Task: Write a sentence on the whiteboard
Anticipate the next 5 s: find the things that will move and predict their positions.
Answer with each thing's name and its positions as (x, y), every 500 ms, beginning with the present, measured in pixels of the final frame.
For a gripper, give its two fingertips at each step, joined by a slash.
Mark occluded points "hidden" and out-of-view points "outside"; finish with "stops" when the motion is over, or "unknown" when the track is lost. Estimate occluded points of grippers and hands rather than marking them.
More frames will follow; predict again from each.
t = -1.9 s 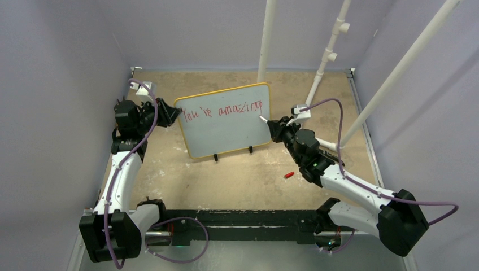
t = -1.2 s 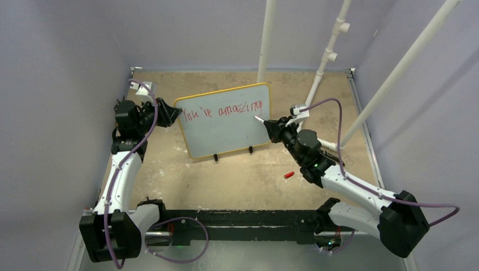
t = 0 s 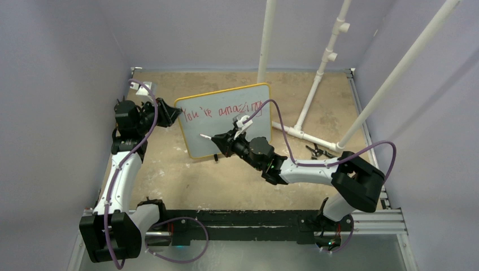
white marker pen: (213, 138) (214, 139) (216, 138) (218, 134) (215, 136) (216, 137) (220, 141) stops

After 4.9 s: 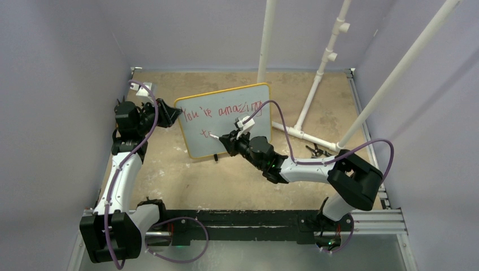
white marker pen: (222, 139) (225, 139) (225, 134) (232, 130) (230, 133) (228, 133) (227, 135) (230, 133) (230, 129) (231, 135) (232, 135)
robot's right gripper: (220, 136)/(221, 135) (223, 135)/(224, 134) (221, 133)/(222, 132) (232, 128)/(233, 127) (230, 132)/(231, 131) (226, 130)/(227, 129) (226, 133)/(227, 132) (228, 132)/(229, 132) (229, 124)/(230, 124) (229, 131)/(230, 130) (231, 132)/(232, 132)

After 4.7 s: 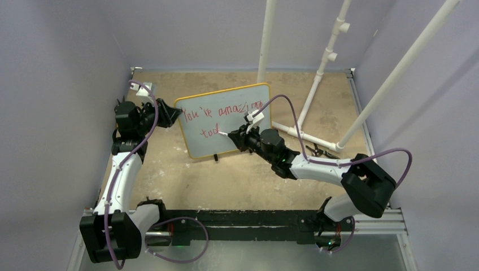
white marker pen: (231, 135) (232, 134) (232, 133) (233, 132) (234, 132) (235, 132) (236, 131) (237, 130) (239, 134) stops
robot's right gripper: (229, 133)/(230, 132) (232, 131)/(233, 131) (234, 130)/(235, 130) (231, 129)/(232, 128) (232, 134)/(233, 133) (233, 131)/(234, 131) (234, 128)/(235, 127) (234, 128)/(235, 127) (237, 133)/(238, 132) (240, 130)/(241, 129) (241, 129)/(242, 128)

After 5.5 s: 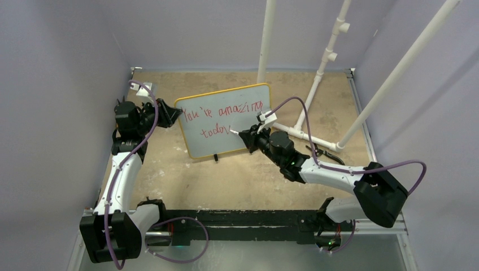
white marker pen: (242, 135) (241, 139) (249, 136) (277, 124) (298, 120) (309, 116) (311, 116) (304, 117) (294, 118) (273, 129) (251, 148)
red marker cap: hidden hidden hidden (289, 175) (289, 175) hidden hidden hidden (264, 151) (243, 147) (228, 152)
robot's left gripper: (178, 109)/(181, 110) (178, 109)/(181, 110) (172, 109)/(185, 111) (210, 108)/(220, 116) (278, 165)/(284, 176) (289, 171)/(295, 181) (289, 172)/(292, 177) (283, 173)/(283, 175) (261, 148)/(262, 149) (227, 148)/(228, 149) (228, 152)/(228, 154)
robot's right gripper: (240, 132)/(241, 131) (237, 143)/(238, 142) (247, 129)/(249, 128) (277, 120)/(279, 120) (306, 113)/(308, 113) (310, 113)/(311, 113) (311, 113)/(313, 114) (309, 114)/(310, 114) (294, 115)/(295, 115) (266, 123)/(267, 122) (254, 143)/(254, 142)

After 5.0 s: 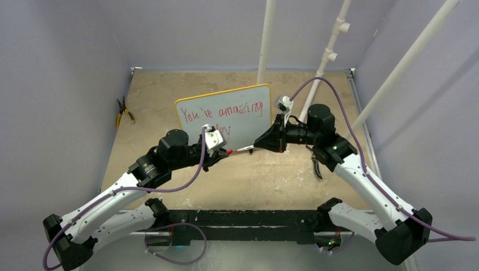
red marker cap: (228, 152) (229, 153) (230, 154) (231, 155) (230, 156) (230, 157) (230, 158) (230, 159) (231, 160) (235, 159) (240, 159)
robot's left gripper: (228, 152)/(228, 154) (229, 153)/(229, 155) (230, 155)/(230, 156) (230, 155)/(230, 157) (230, 156)/(230, 158) (229, 157)/(229, 158) (230, 158)/(230, 159) (230, 159)/(230, 161) (230, 159)/(230, 161) (237, 156)/(237, 157) (239, 154)/(241, 159)

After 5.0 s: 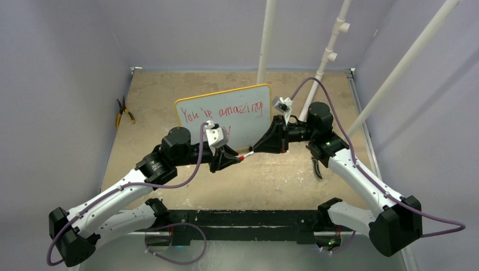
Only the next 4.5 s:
white marker pen: (254, 151) (252, 156) (253, 156) (253, 156) (251, 159) (249, 164) (246, 170) (244, 168) (251, 162) (264, 170)
red marker cap: (240, 159) (239, 164) (240, 164) (240, 164) (238, 167) (236, 173) (234, 178) (233, 175) (239, 167) (250, 167)
robot's left gripper: (239, 155)/(241, 159) (234, 150)/(240, 169) (241, 162)/(242, 168) (242, 166)/(243, 168) (240, 171)/(241, 173) (238, 176)/(238, 177) (237, 182)/(237, 183) (235, 181)/(236, 182) (228, 145)/(237, 159) (196, 120)/(212, 126)
robot's right gripper: (253, 150)/(253, 148) (252, 152)/(252, 151) (252, 154)/(252, 153) (252, 153)/(251, 152) (248, 159)/(248, 158) (244, 163)/(244, 162) (243, 169)/(243, 168) (240, 170)/(240, 169) (248, 160)/(248, 159) (257, 159)/(266, 157)

